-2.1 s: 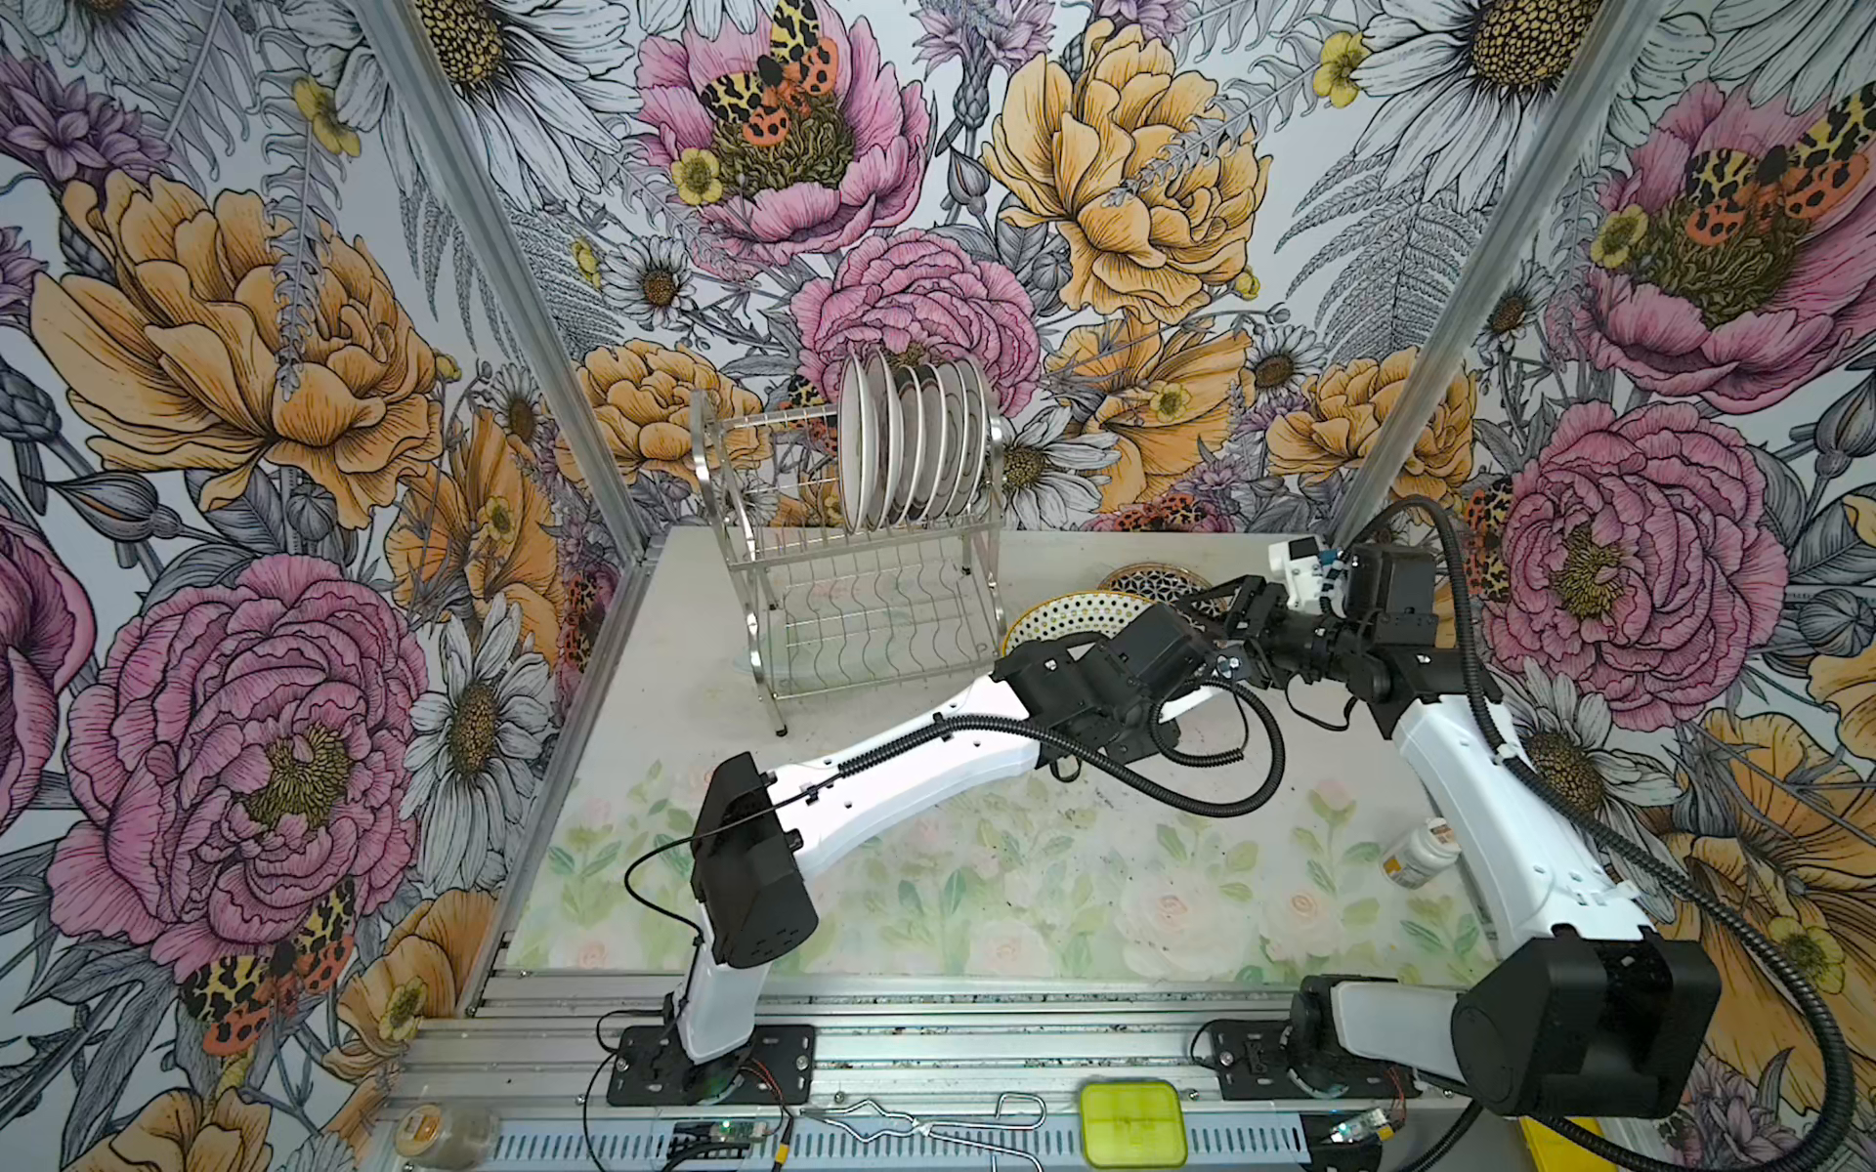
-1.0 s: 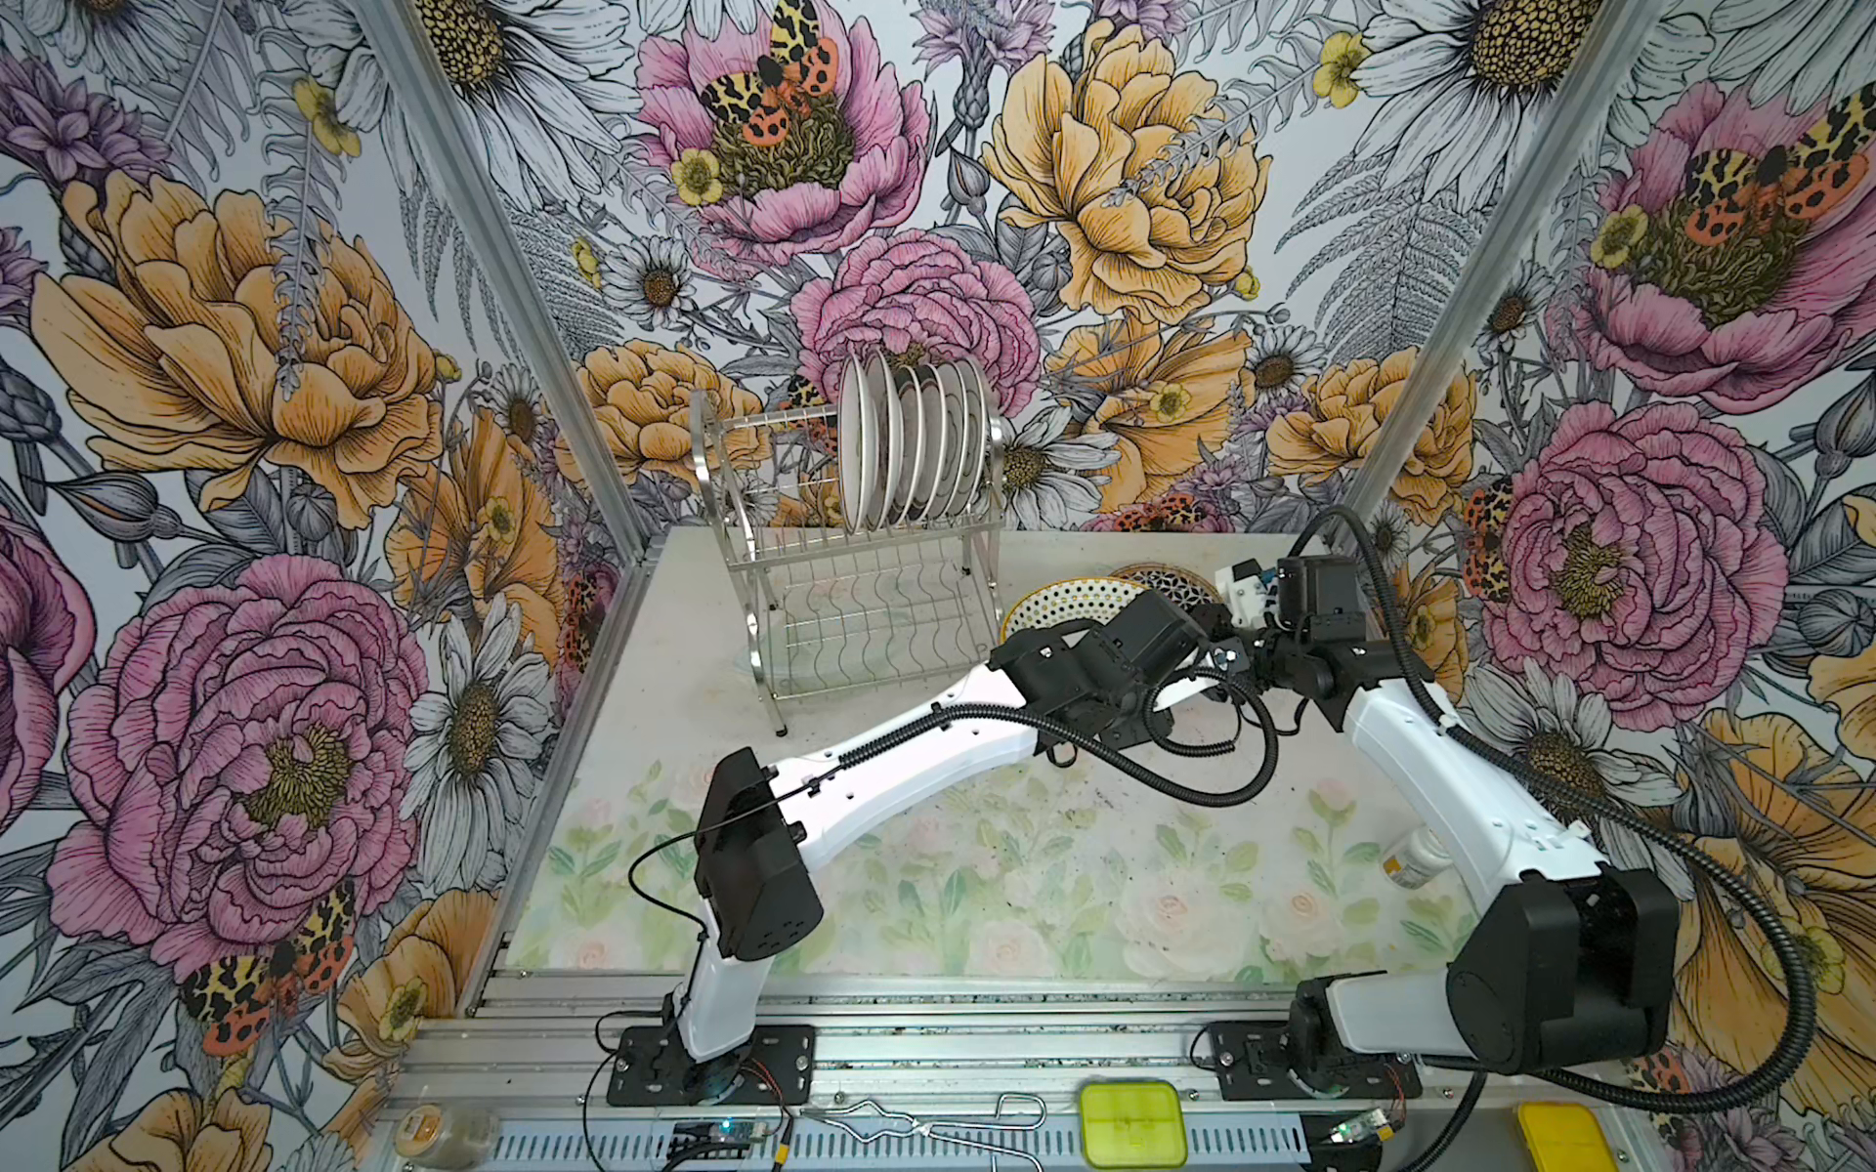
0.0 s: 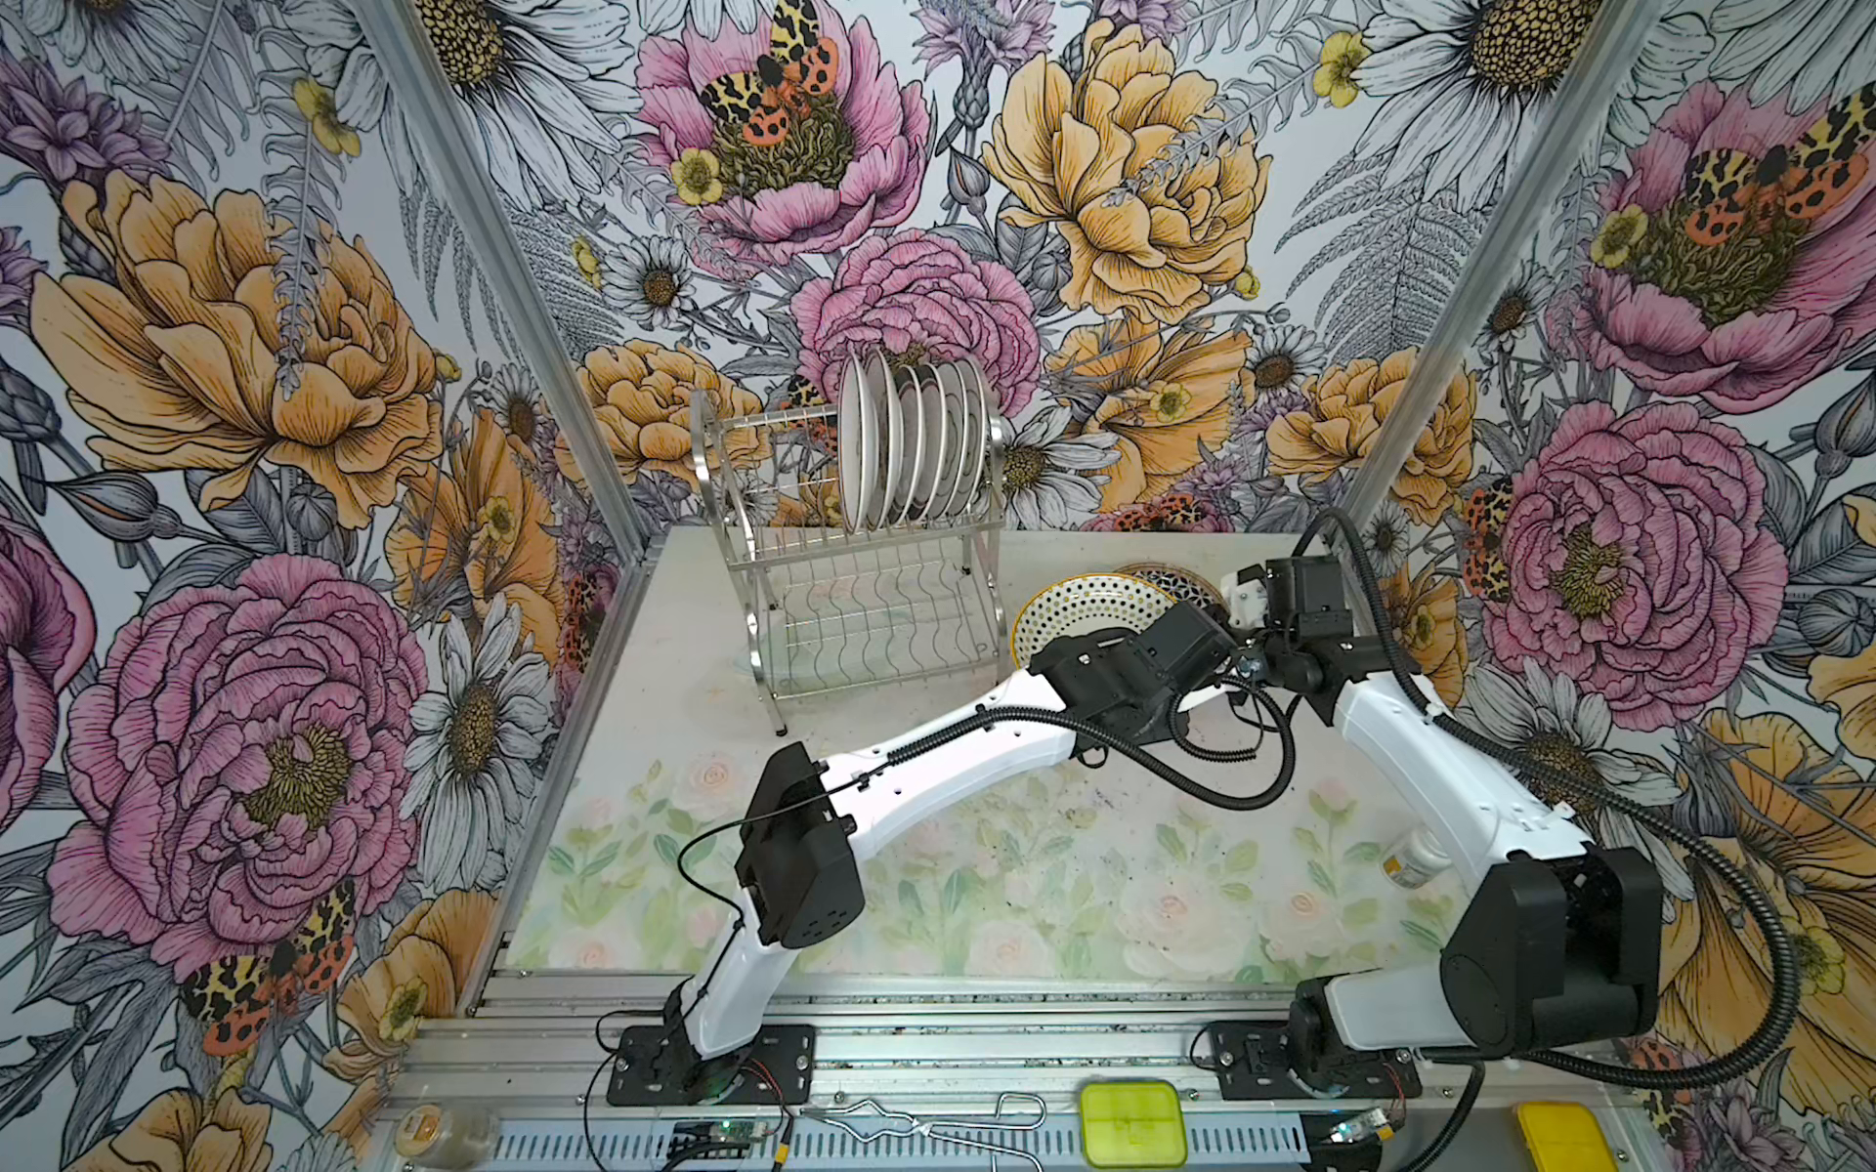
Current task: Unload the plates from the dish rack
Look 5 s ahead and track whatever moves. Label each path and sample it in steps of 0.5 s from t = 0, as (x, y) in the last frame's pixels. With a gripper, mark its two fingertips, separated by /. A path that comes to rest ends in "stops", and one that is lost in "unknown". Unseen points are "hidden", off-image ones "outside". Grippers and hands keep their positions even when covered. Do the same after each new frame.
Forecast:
yellow-rimmed dotted plate: (1096, 639) (1111, 633) (1157, 618) stops
robot's left gripper: (1149, 658)/(1160, 697) (1145, 626)/(1168, 691) (1101, 578)/(1143, 661) (914, 537)/(995, 585) (821, 549)/(913, 560) (794, 559)/(884, 560) (804, 560)/(892, 562) (810, 562)/(897, 564) (784, 582)/(871, 572) (759, 591)/(848, 575) (752, 585)/(842, 568)
robot's right gripper: (1153, 648)/(1159, 655) (1171, 639)/(1177, 646) (1218, 619)/(1224, 625) (1218, 619)/(1223, 625) (1210, 614)/(1214, 621) (1211, 616)/(1216, 623) (1208, 614)/(1223, 633) (1211, 617)/(1235, 637) (1195, 614)/(1223, 633) (1192, 597)/(1230, 616) (1179, 587)/(1244, 617)

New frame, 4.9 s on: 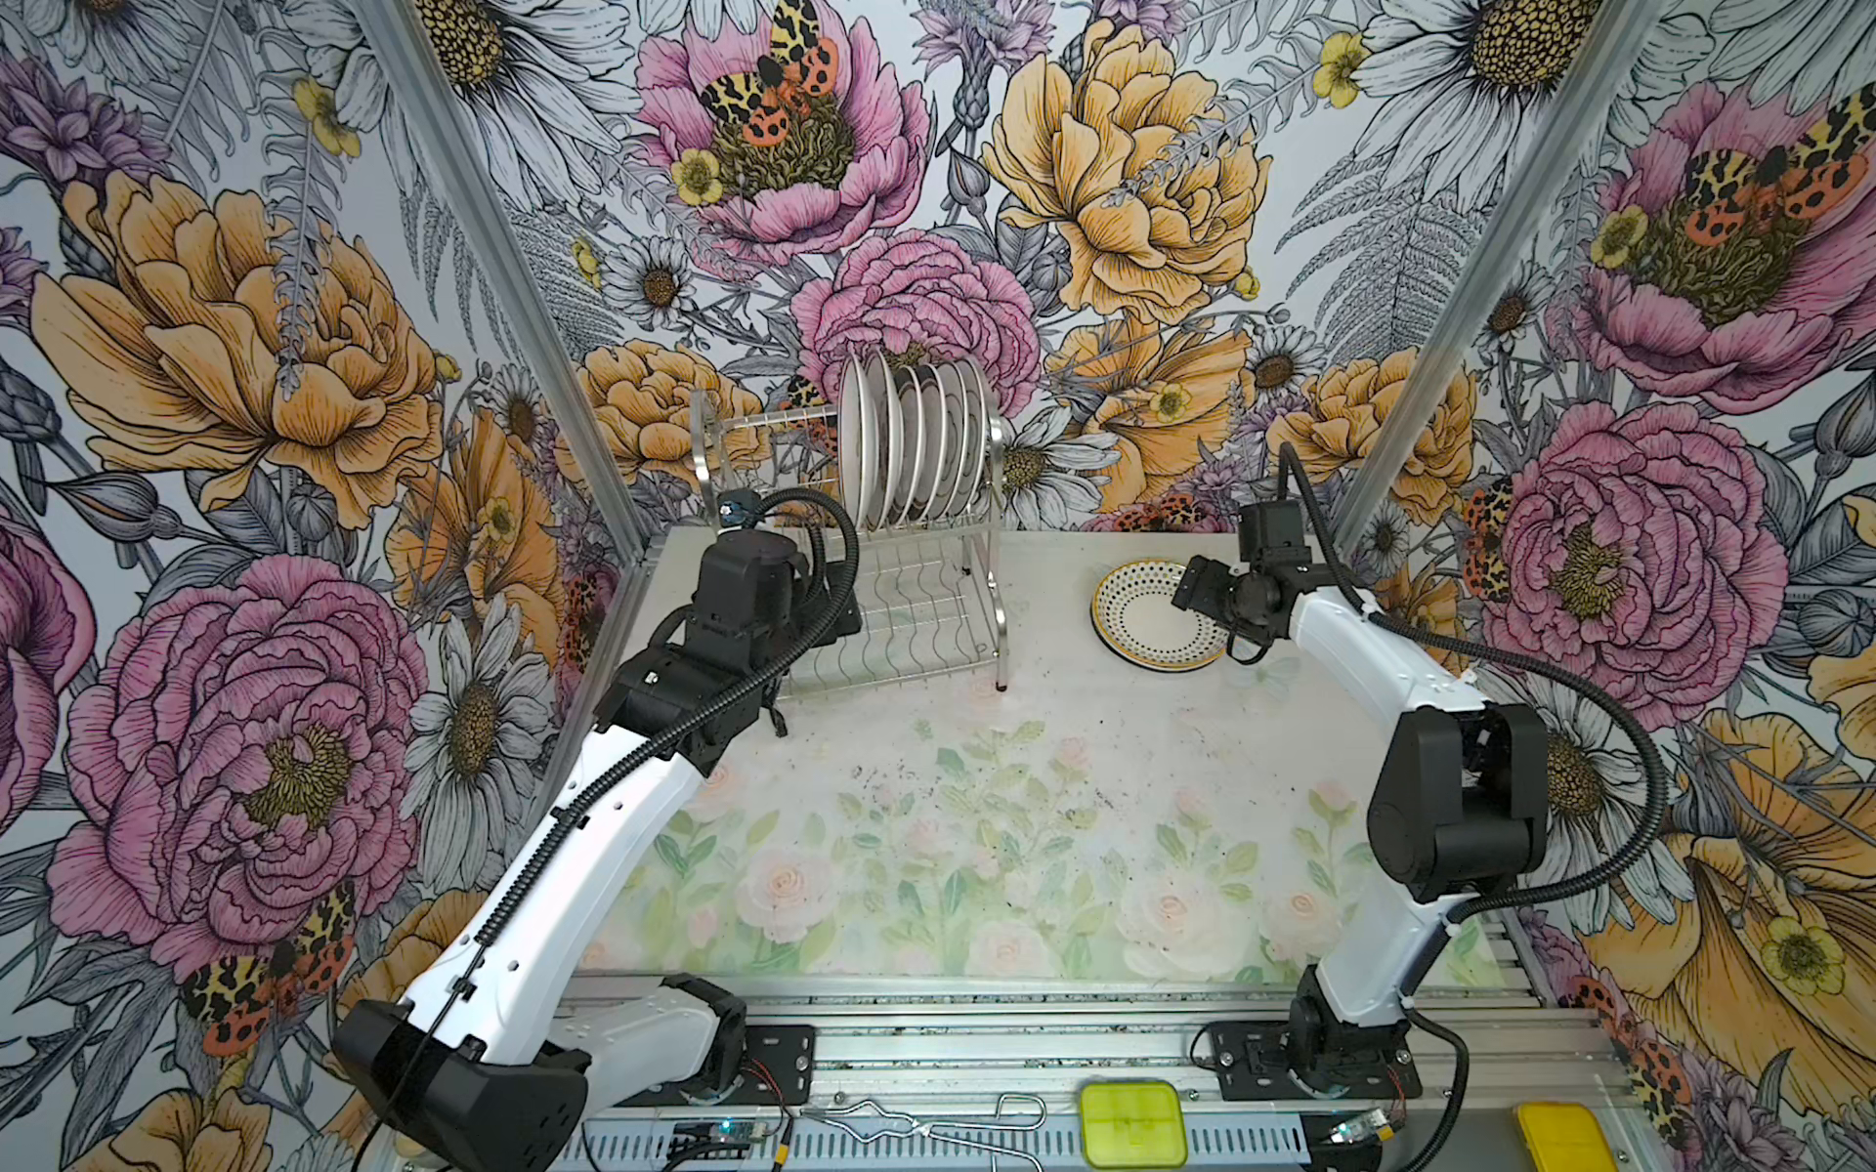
robot's left gripper: (752, 591)/(842, 574) (754, 542)/(846, 529) (782, 494)/(868, 487) (798, 481)/(873, 483) (810, 479)/(877, 486) (818, 475)/(874, 482) (832, 476)/(878, 483) (839, 475)/(871, 481) (848, 471)/(863, 474) stops

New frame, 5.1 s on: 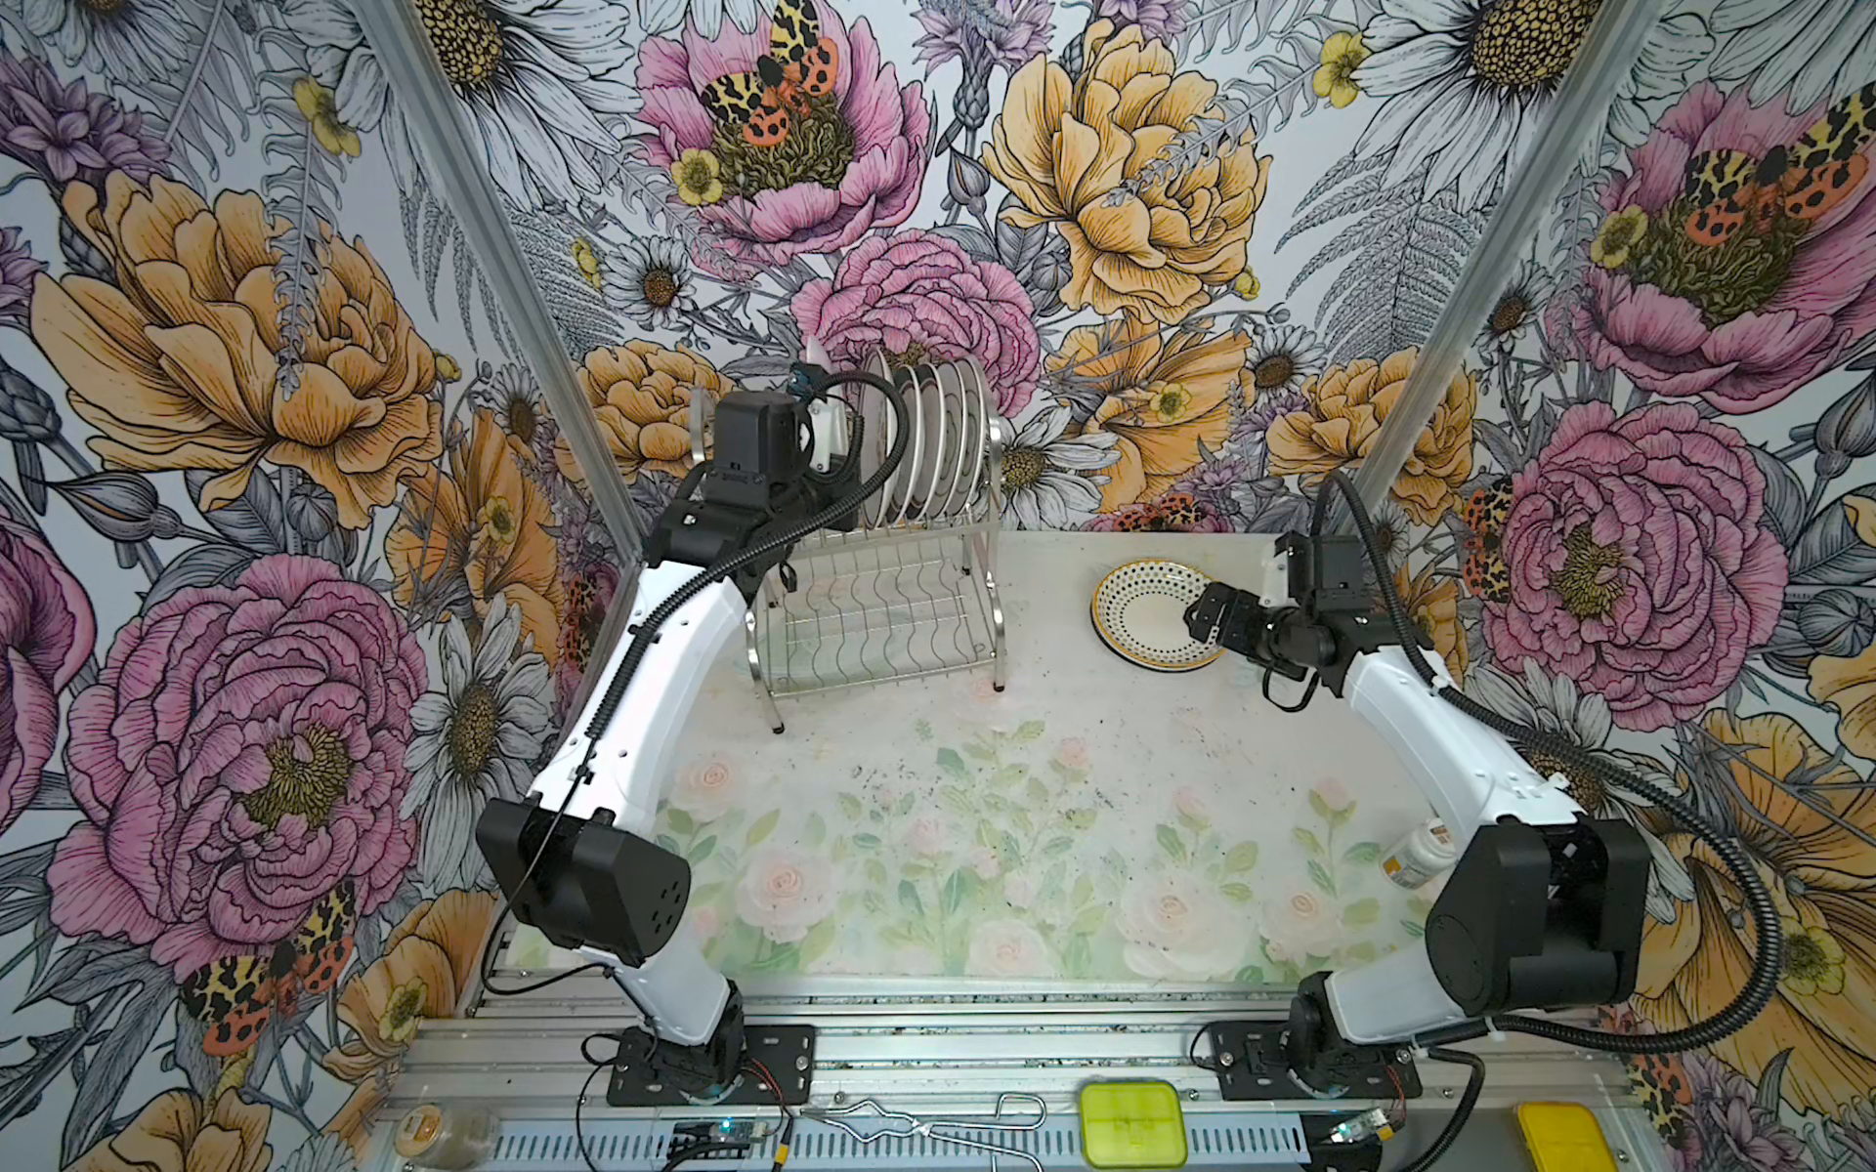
white plate with red characters: (838, 434) (803, 410) (745, 387) (824, 431) (931, 541) (1038, 650) (1060, 687) (1081, 663) (1096, 668) (1096, 669) (1111, 668)
robot's left gripper: (841, 469)/(848, 470) (823, 461)/(831, 462) (780, 455)/(789, 456) (842, 515)/(851, 518) (972, 647)/(979, 653) (1028, 712)/(1034, 718) (1047, 744)/(1050, 750) (1065, 706)/(1068, 712) (1084, 707)/(1086, 712) (1078, 709)/(1080, 715) (1063, 669)/(1098, 727)
robot's right gripper: (1190, 614)/(1255, 642) (1186, 611)/(1250, 639) (1187, 608)/(1252, 635) (1201, 615)/(1265, 644) (1227, 648)/(1290, 689) (1215, 647)/(1265, 691) (1171, 620)/(1210, 657) (1144, 633)/(1184, 667) (1142, 649)/(1163, 667) (1143, 668)/(1146, 672) (1150, 664)/(1153, 668)

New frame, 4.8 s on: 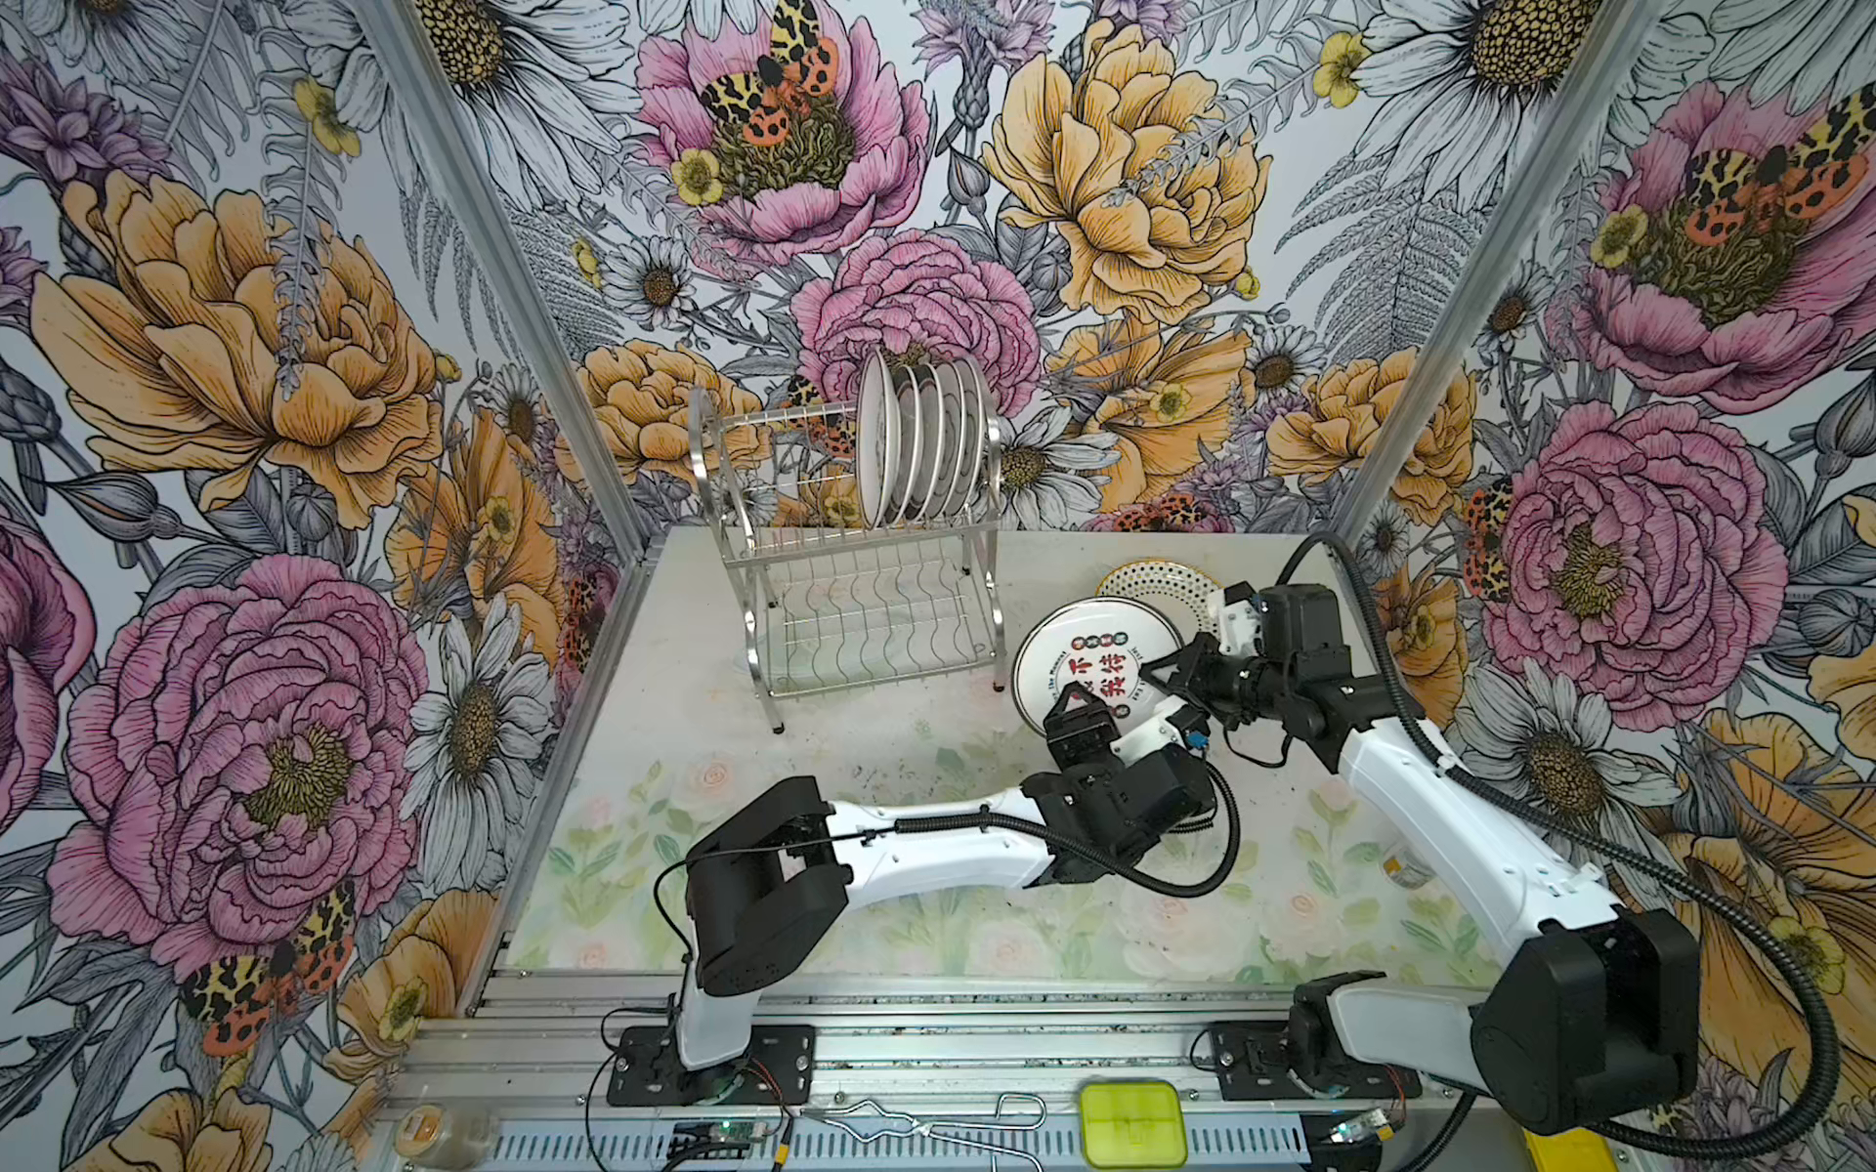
white plate with red characters: (1096, 671) (1129, 664) (1133, 691) (1127, 731) (1123, 746) stops
robot's left gripper: (1074, 685)/(1092, 723) (1039, 661)/(1090, 726) (938, 605)/(1024, 646) (844, 569)/(939, 577) (792, 582)/(882, 569) (788, 591)/(877, 578) (785, 599)/(874, 586) (769, 610)/(858, 591) (796, 592)/(888, 594) (791, 521)/(882, 520) (830, 470)/(909, 477)
robot's right gripper: (1142, 671)/(1146, 674) (1174, 656)/(1178, 660) (1175, 720)/(1179, 723) (1167, 745)/(1170, 748) (1163, 753)/(1166, 757) (1157, 760)/(1171, 777) (1150, 762)/(1173, 791) (1187, 775)/(1221, 809) (1219, 710)/(1263, 748) (1203, 623)/(1264, 666) (1195, 614)/(1255, 653)

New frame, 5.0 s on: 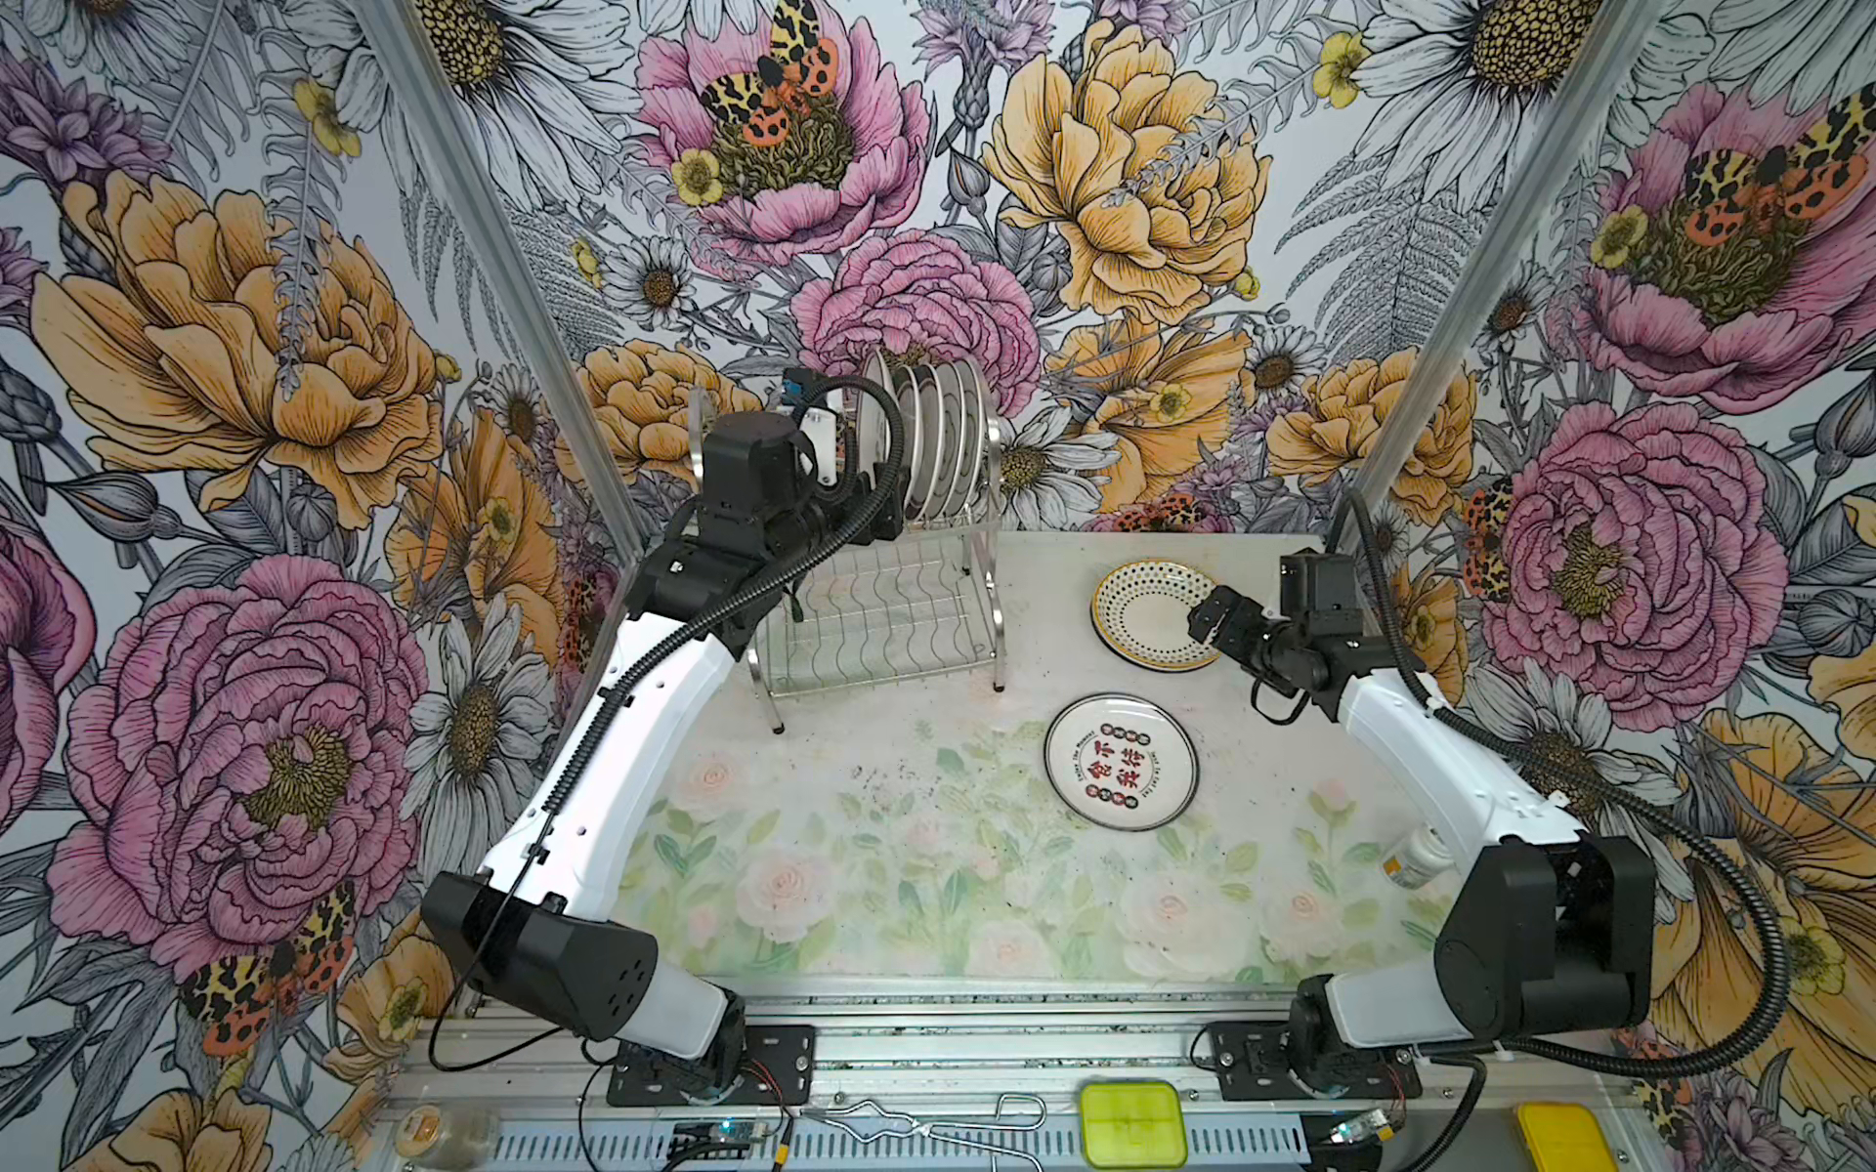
white plate with red characters: (876, 439) (876, 439) (876, 439) (876, 439) (876, 439) (876, 439) (876, 439) (875, 437) (858, 418) (810, 385) (818, 444)
robot's left gripper: (829, 466)/(907, 473) (838, 459)/(902, 465) (851, 454)/(902, 460) (864, 464)/(896, 469) (873, 461)/(889, 464) (879, 462)/(887, 463) (879, 462)/(886, 463) (879, 462)/(887, 464) (873, 448)/(881, 450) (828, 428)/(836, 429) (823, 514)/(832, 517)
robot's right gripper: (1195, 614)/(1256, 653) (1200, 613)/(1260, 653) (1203, 613)/(1263, 653) (1204, 613)/(1264, 653) (1206, 613)/(1265, 653) (1215, 611)/(1273, 652) (1216, 615)/(1273, 657) (1217, 622)/(1274, 664) (1219, 624)/(1276, 666) (1222, 620)/(1279, 662) (1223, 644)/(1278, 686)

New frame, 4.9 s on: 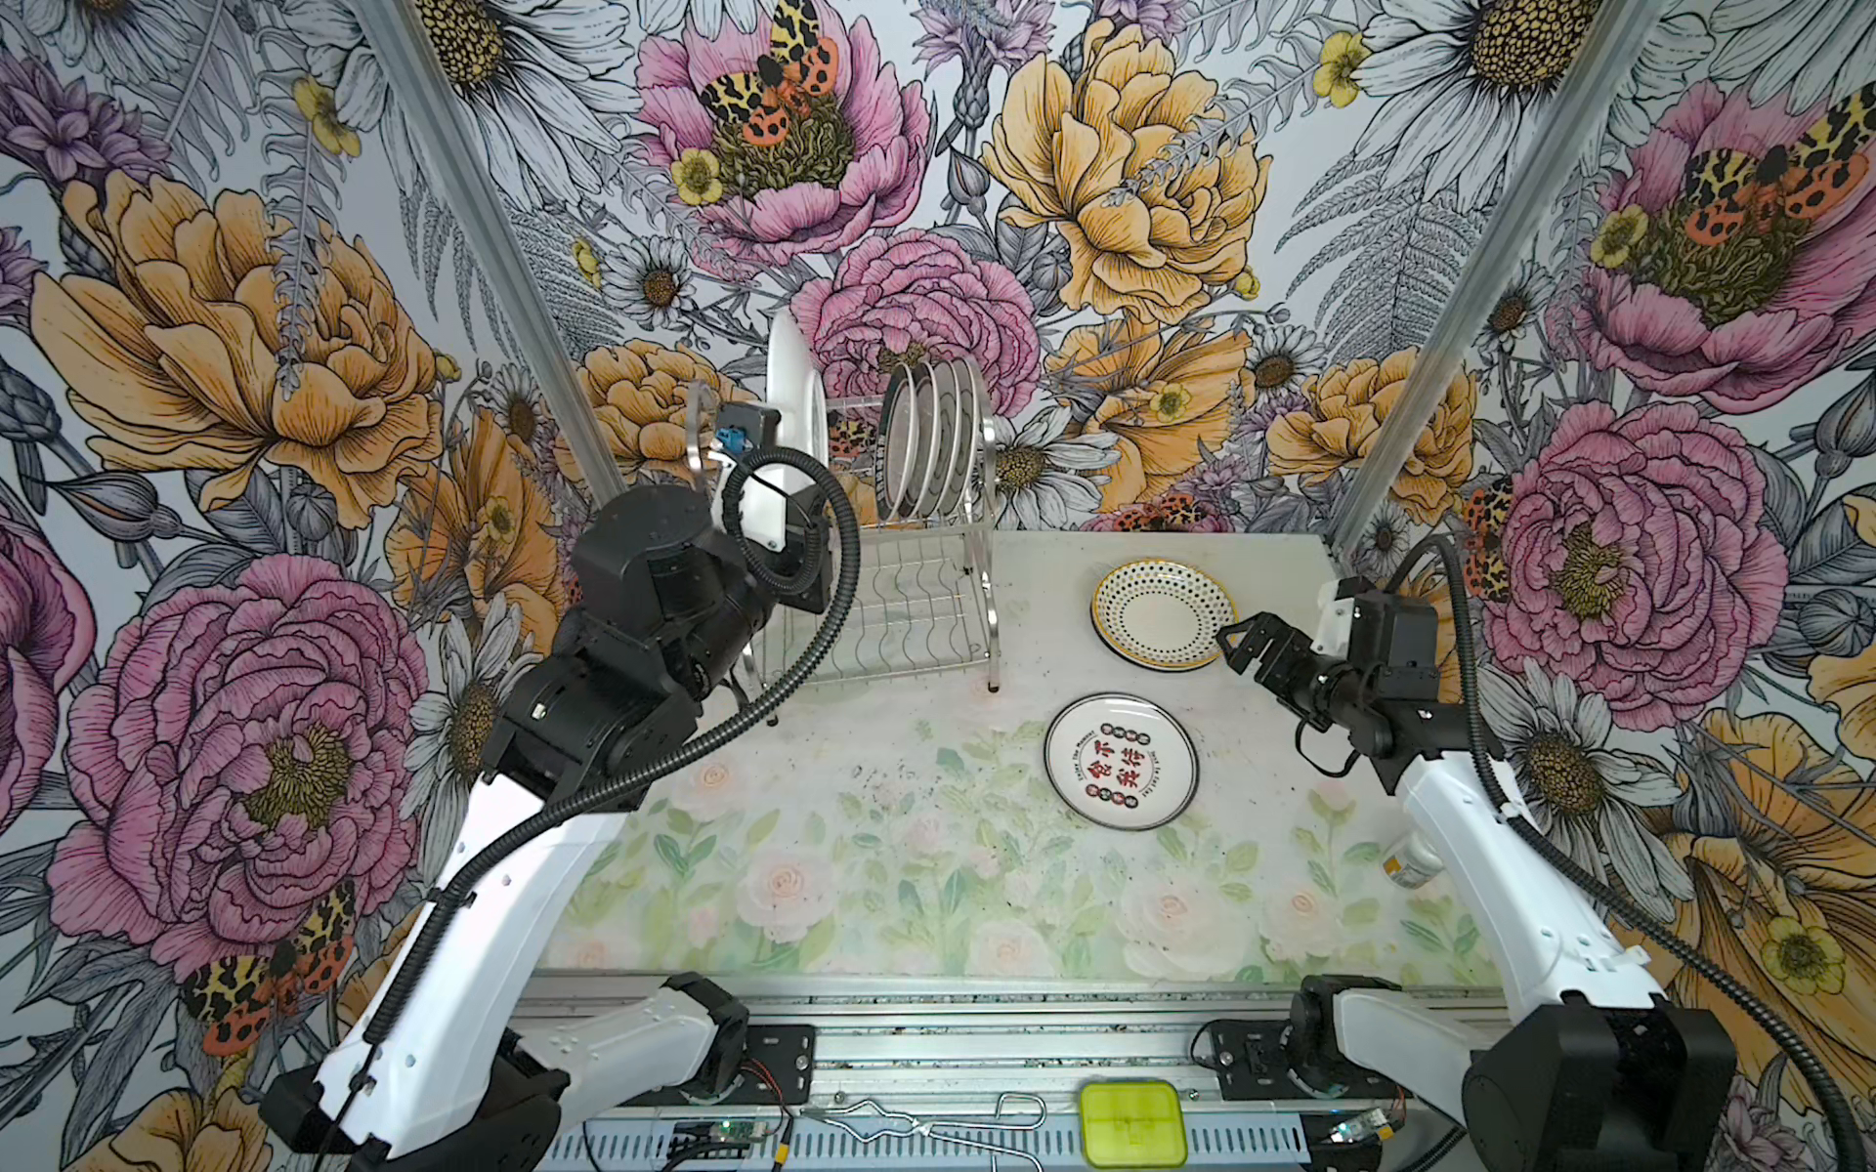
white plate with red characters: (794, 416) (912, 557) (1008, 677) (1026, 703) (1044, 683) (1065, 674) (1081, 686) (1114, 677) (1134, 711) (1132, 739) (1125, 757)
robot's left gripper: (814, 488)/(824, 490) (910, 628)/(918, 633) (1007, 730)/(1014, 737) (1027, 744)/(1031, 750) (1042, 719)/(1044, 724) (1064, 707)/(1066, 712) (1076, 725)/(1077, 731) (1078, 704)/(1100, 746) (1027, 679)/(1076, 739) (929, 613)/(1014, 659) (832, 558)/(929, 575)
robot's right gripper: (1223, 634)/(1277, 676) (1222, 688)/(1277, 734) (1223, 676)/(1267, 726) (1151, 622)/(1188, 662) (1112, 642)/(1151, 679) (1108, 652)/(1130, 674) (1122, 675)/(1125, 678) (1160, 672)/(1162, 676) (1170, 705)/(1173, 709) (1172, 739)/(1176, 743) (1162, 751)/(1166, 755)

